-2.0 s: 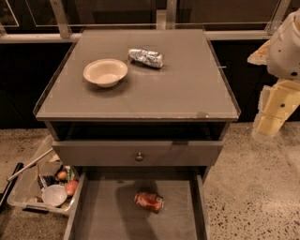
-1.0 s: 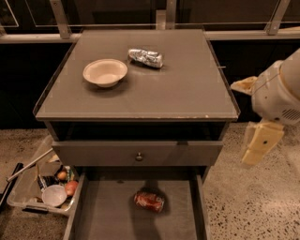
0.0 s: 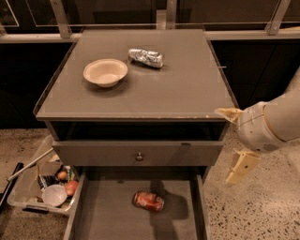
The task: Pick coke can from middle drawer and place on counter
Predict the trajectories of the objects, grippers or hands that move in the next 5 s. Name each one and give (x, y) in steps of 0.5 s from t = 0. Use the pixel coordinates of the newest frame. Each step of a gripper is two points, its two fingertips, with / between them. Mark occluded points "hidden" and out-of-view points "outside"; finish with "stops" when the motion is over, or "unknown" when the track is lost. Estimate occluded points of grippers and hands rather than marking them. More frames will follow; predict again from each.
robot gripper: (215, 111)/(226, 183) (205, 126)/(216, 198) (193, 142)/(200, 213) (181, 155)/(185, 223) (180, 158)/(181, 221) (179, 160)/(178, 218) (174, 162)/(172, 217) (171, 166)/(170, 218) (167, 173)/(169, 225) (163, 175)/(166, 226) (161, 176)/(164, 227)

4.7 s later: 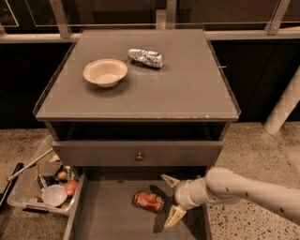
red coke can: (149, 202) (149, 202) (149, 202) (149, 202) (146, 203) (143, 204) (140, 206) (140, 206) (141, 204) (148, 204) (156, 205)
robot gripper: (162, 175)/(165, 227) (161, 176)/(163, 227) (159, 177)/(161, 228) (154, 186)/(155, 234) (151, 190)/(149, 234) (148, 194)/(145, 229) (146, 198)/(144, 221) (147, 199)/(145, 221) (148, 197)/(145, 218) (155, 196)/(153, 218) (162, 196)/(162, 219)

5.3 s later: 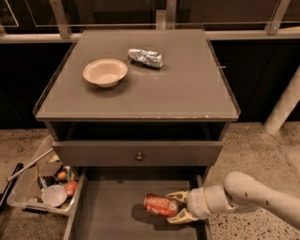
red coke can: (161, 205) (164, 205) (165, 198) (166, 190) (168, 183) (171, 173) (176, 150) (178, 136) (181, 121) (186, 107) (182, 95)
robot gripper: (166, 195)/(167, 220) (169, 194)/(172, 220) (170, 187)/(173, 216) (172, 179)/(174, 209) (174, 173)/(175, 203) (177, 162)/(178, 193) (183, 138)/(183, 171) (186, 122)/(186, 157) (188, 106)/(189, 143) (195, 94)/(193, 129) (192, 85)/(189, 116)

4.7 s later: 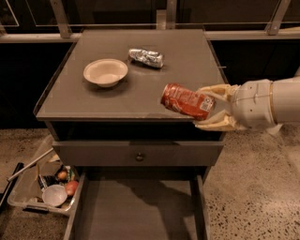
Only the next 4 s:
red coke can: (188, 102) (179, 92) (171, 81) (166, 76) (169, 78) (171, 79) (172, 80) (171, 81) (170, 86)
robot gripper: (197, 90)/(194, 124) (189, 82)/(186, 112) (182, 73)/(178, 100) (178, 68)/(172, 93) (181, 71)/(175, 94) (183, 72)/(177, 94) (184, 73)/(178, 95) (182, 74)/(177, 96) (181, 77)/(177, 102)

